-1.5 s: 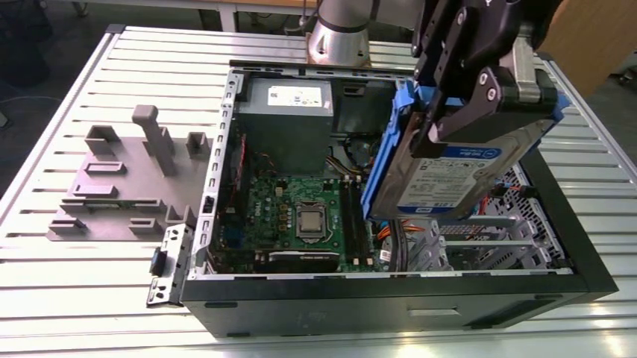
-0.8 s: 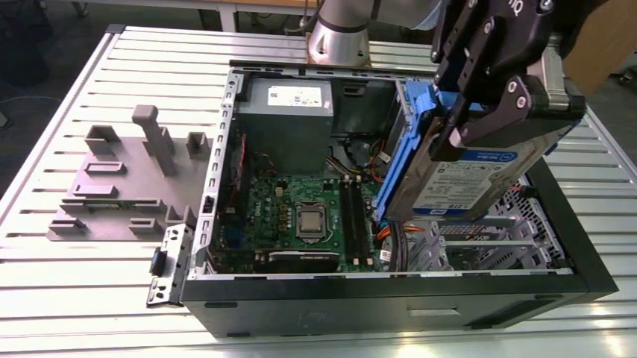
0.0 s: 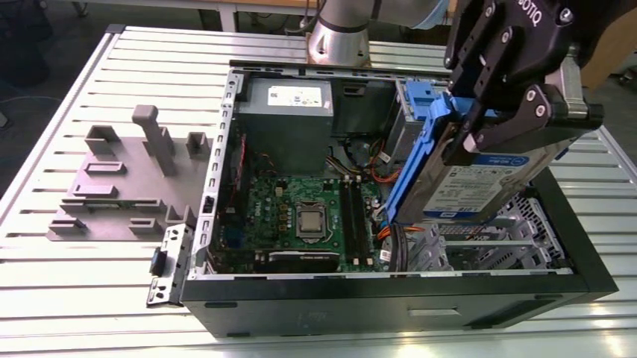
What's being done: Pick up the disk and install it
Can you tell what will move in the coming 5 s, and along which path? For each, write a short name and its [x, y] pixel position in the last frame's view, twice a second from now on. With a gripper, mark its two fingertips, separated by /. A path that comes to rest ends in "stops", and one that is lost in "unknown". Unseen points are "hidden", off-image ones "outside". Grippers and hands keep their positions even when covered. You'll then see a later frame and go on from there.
hard disk in blue caddy: [478, 169] [485, 172] [492, 174] [502, 177] [509, 180] [514, 183] [518, 186] [521, 188] [525, 190] stops
gripper: [445, 131]/[454, 157] [451, 134]/[460, 160] [461, 137]/[470, 163] [473, 140]/[483, 166] [482, 144]/[492, 169] [488, 146]/[499, 172] [492, 149]/[503, 174] [497, 152]/[508, 177] [505, 154]/[516, 179] [510, 155]/[522, 180] [512, 157]/[524, 181]

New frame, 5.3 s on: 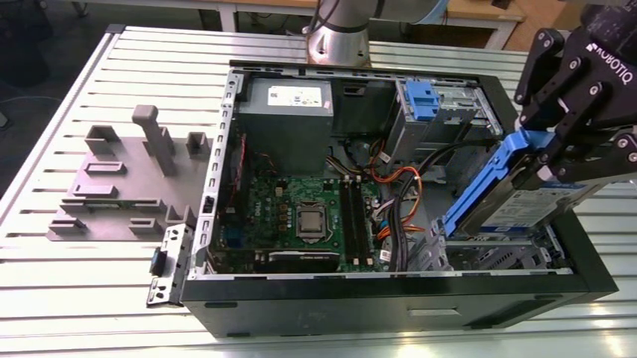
hard disk in blue caddy: [530, 194] [527, 194] [526, 193] [525, 192] [523, 194] [521, 196] [520, 197] [517, 199] [515, 201] [512, 205] [508, 208]
gripper: [512, 157]/[524, 182] [511, 158]/[522, 183] [508, 156]/[520, 180] [507, 156]/[518, 180] [505, 158]/[517, 182] [503, 160]/[515, 184] [502, 162]/[513, 186] [499, 165]/[510, 189] [497, 168]/[508, 191] [494, 171]/[505, 195] [492, 174]/[502, 198]

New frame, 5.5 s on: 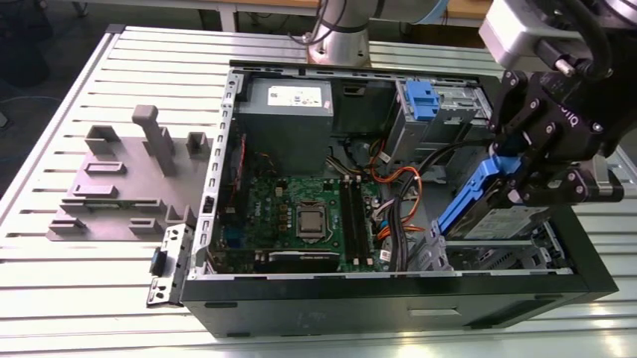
hard disk in blue caddy: [506, 210] [502, 214] [500, 217] [497, 219] [494, 221] [492, 224] [489, 227] [486, 229] [484, 232] stops
gripper: [489, 178]/[498, 201] [486, 182]/[495, 205] [483, 186]/[492, 208] [480, 189]/[489, 212] [477, 193]/[486, 216] [475, 197]/[483, 219] [472, 201]/[481, 223] [470, 204]/[478, 226] [468, 208]/[475, 230] stops

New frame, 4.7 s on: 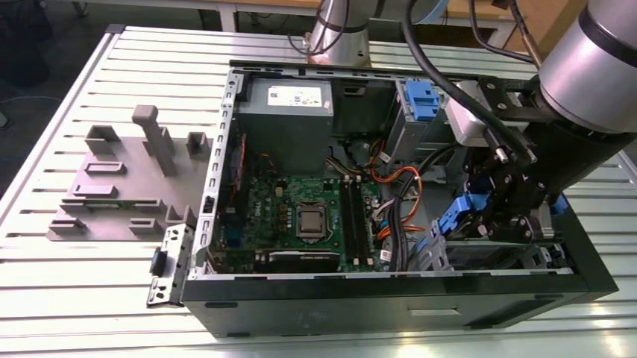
hard disk in blue caddy: [483, 234] [480, 237] [467, 250] stops

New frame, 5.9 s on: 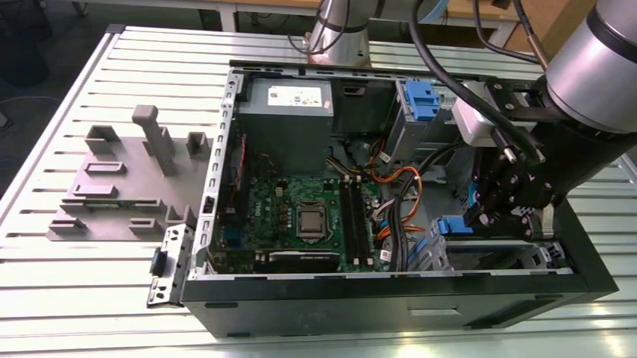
gripper: [474, 222]/[474, 222] [480, 222]/[480, 222] [482, 220]/[482, 221] [484, 218]/[485, 218] [490, 218]/[491, 218] [499, 218]/[499, 218] [506, 218]/[506, 218] [510, 218]/[510, 218] stops

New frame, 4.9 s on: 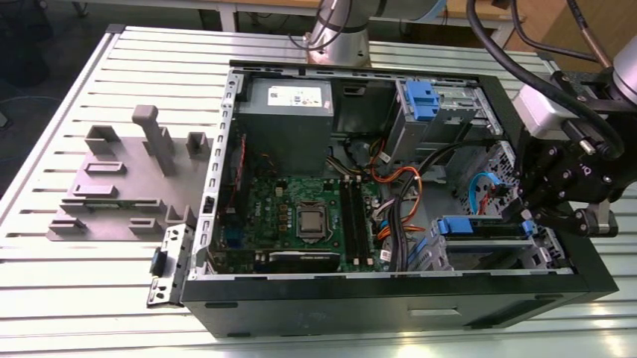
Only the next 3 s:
gripper: [511, 218]/[512, 218] [518, 217]/[518, 218] [520, 216]/[520, 217] [521, 211]/[521, 212] [521, 206]/[521, 207] [521, 202]/[522, 202] [521, 198]/[521, 199]

